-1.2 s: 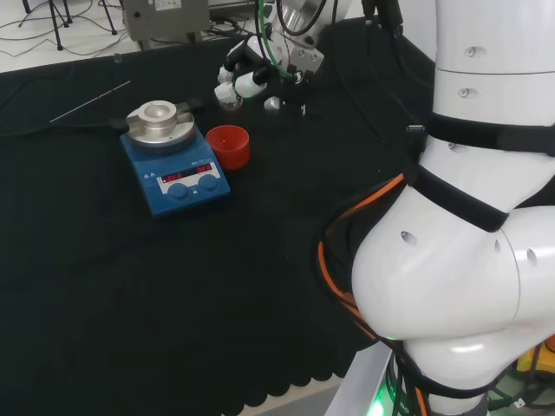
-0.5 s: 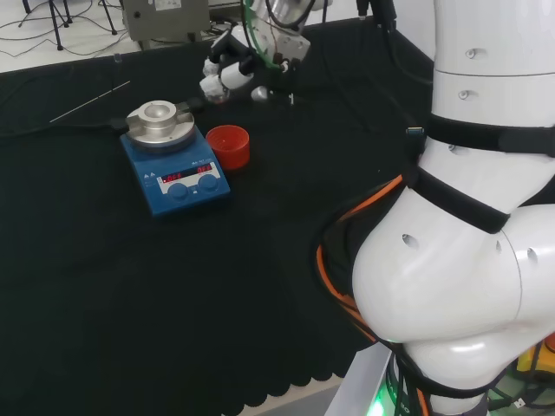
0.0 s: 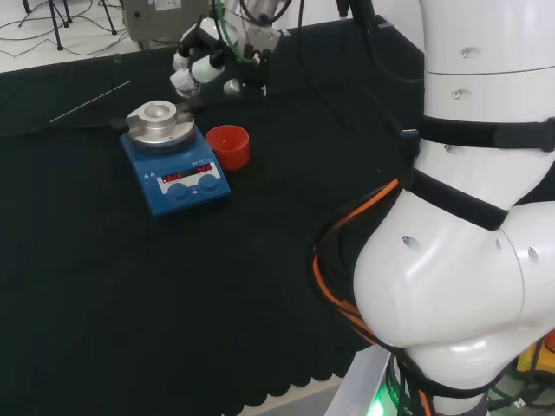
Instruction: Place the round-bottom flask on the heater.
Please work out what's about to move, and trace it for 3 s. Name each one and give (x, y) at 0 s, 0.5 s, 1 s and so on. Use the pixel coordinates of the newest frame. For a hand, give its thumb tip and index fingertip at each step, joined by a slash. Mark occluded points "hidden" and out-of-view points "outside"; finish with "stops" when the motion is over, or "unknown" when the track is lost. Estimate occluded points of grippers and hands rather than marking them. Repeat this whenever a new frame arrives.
small glass round-bottom flask: (186, 86) (164, 90) (155, 96) (154, 102) (155, 106) stops
white robot hand: (178, 80)/(179, 65) (155, 84)/(157, 69) (147, 89)/(147, 75) (144, 95)/(145, 81) (145, 99)/(146, 85) (149, 103)/(149, 89) (146, 94)/(146, 73)

